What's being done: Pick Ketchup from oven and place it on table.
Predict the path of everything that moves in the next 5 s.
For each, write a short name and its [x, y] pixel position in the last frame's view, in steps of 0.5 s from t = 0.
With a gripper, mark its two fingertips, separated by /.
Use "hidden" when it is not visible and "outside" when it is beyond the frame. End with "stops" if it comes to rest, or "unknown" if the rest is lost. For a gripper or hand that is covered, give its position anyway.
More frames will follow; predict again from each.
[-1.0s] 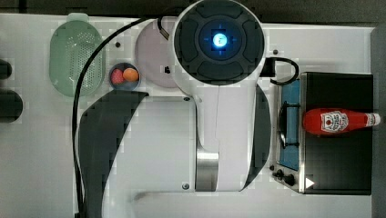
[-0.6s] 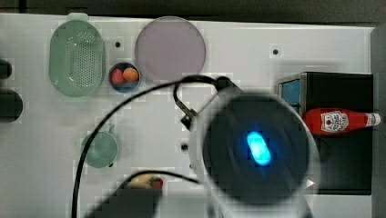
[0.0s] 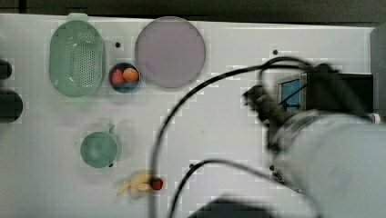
red ketchup bottle: [339, 121] [339, 121] [339, 121] [339, 121] [339, 121] [339, 113] [338, 94] [269, 64] hidden hidden hidden
gripper: [288, 145]/[258, 104] [341, 138]/[328, 102] [357, 132]/[351, 98] [342, 138]/[340, 108] [333, 134]/[333, 111] [341, 130]/[339, 108] [343, 121]/[332, 95] [282, 80]/[260, 62] [206, 102]/[183, 93] [201, 124]/[183, 116] [206, 127]/[189, 119]

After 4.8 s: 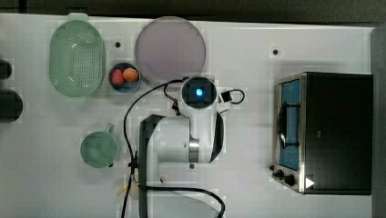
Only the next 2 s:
gripper: [204, 123]/[186, 114] [212, 134]/[193, 124] [216, 127]/[195, 111] [227, 103]/[198, 76] [253, 119]/[220, 81]

